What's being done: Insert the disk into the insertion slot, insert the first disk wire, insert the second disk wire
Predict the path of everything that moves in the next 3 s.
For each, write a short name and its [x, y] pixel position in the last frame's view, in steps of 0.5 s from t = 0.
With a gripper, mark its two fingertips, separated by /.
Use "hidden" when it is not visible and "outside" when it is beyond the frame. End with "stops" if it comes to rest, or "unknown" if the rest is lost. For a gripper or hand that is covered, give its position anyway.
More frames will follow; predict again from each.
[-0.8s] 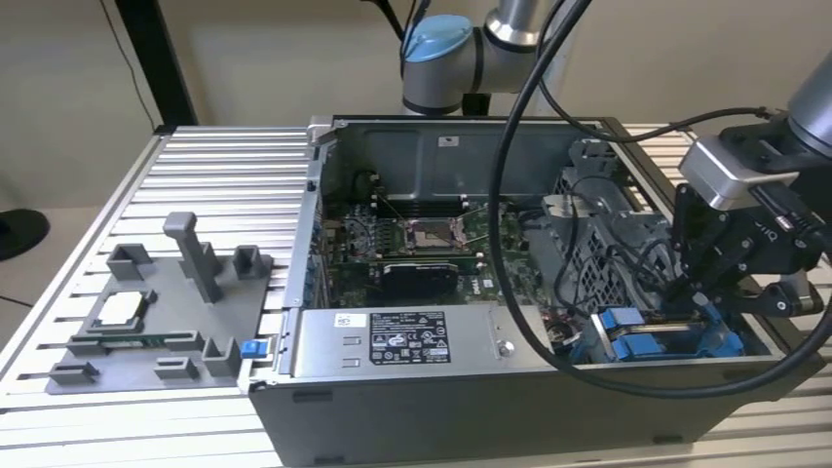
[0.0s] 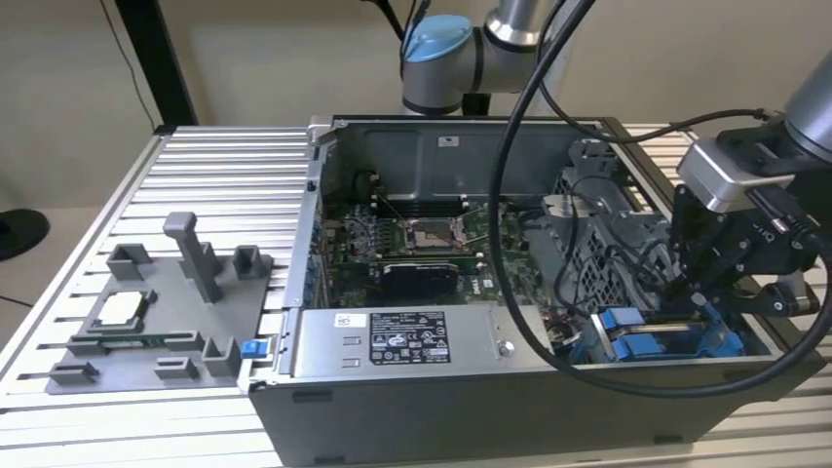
gripper: [676, 299]/[676, 299] [675, 300]/[675, 300] [674, 300]/[674, 300] [673, 302]/[673, 302] [657, 264]/[702, 334] [660, 251]/[714, 331] [670, 237]/[727, 317]

